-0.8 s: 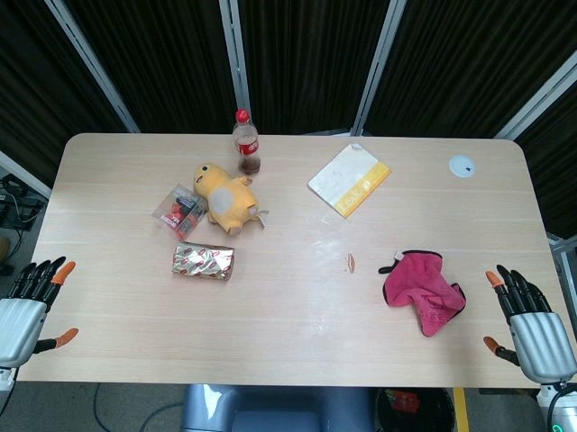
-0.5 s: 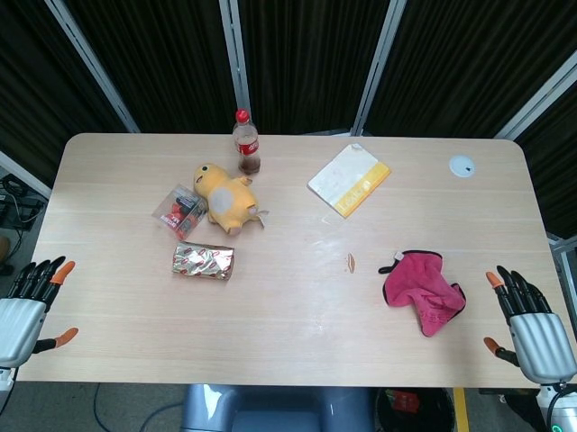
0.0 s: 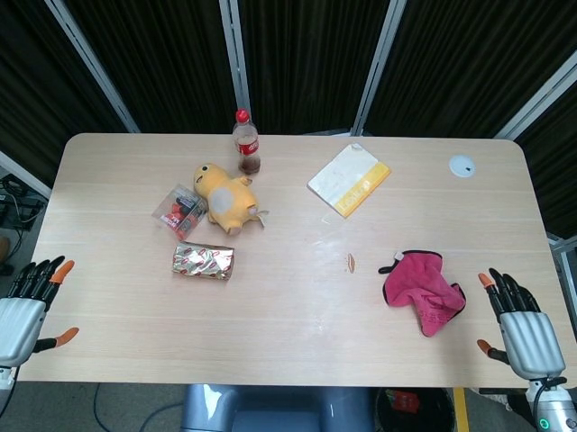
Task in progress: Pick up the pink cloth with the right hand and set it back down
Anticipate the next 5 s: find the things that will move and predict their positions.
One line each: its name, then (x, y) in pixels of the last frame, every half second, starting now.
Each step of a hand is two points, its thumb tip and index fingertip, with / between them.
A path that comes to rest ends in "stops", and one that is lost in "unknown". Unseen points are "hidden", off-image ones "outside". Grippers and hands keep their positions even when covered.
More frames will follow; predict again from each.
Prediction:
pink cloth with black trim: (423, 290) (423, 290) (423, 290) (423, 290) (426, 289) (429, 288) (424, 286) (407, 280) (380, 271) (347, 271) (342, 273)
right robot hand: (478, 341)/(480, 274) (446, 328)/(450, 265) (430, 319)/(442, 260) (425, 312)/(439, 256) (433, 307)/(446, 258) (440, 303)/(450, 264) (434, 299)/(440, 271) (411, 292)/(414, 273) (377, 286)/(380, 267) (343, 288)/(346, 269) (342, 286)/(344, 268)

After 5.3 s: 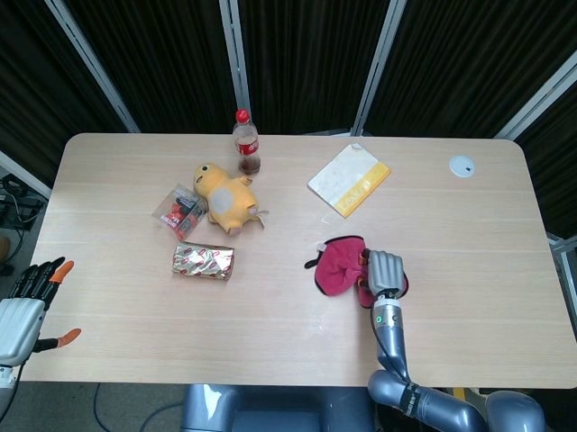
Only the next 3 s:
pink cloth with black trim: (356, 270) (404, 265) (444, 261) (426, 254) (431, 279) (412, 303) (412, 303)
right robot hand: (359, 281)/(362, 263) (414, 274)/(416, 254) (453, 268)/(458, 248) (438, 264)/(441, 241) (449, 288)/(450, 256) (454, 310)/(457, 249) (482, 325)/(483, 260)

